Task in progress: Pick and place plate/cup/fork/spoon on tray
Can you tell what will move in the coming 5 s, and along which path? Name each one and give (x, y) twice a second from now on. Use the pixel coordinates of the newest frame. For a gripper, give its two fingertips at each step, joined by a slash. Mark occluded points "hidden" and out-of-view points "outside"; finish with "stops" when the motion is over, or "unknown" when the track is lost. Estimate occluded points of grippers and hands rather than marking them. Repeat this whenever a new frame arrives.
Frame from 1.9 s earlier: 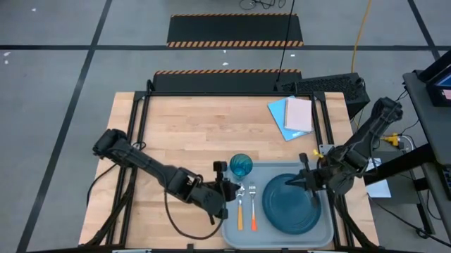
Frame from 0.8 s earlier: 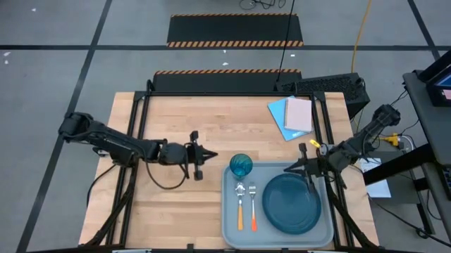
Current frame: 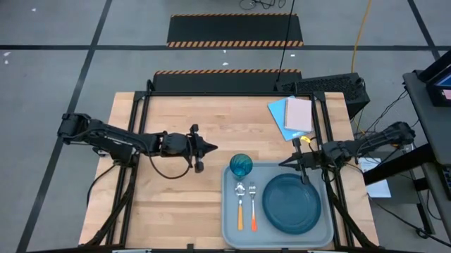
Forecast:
robot's left gripper: (218, 147)/(218, 148) (216, 148)/(216, 149) (204, 145)/(204, 146) (192, 146)/(192, 147) (190, 148)/(190, 149) (186, 145)/(186, 146) (182, 144)/(182, 145) (179, 143)/(179, 144) stops

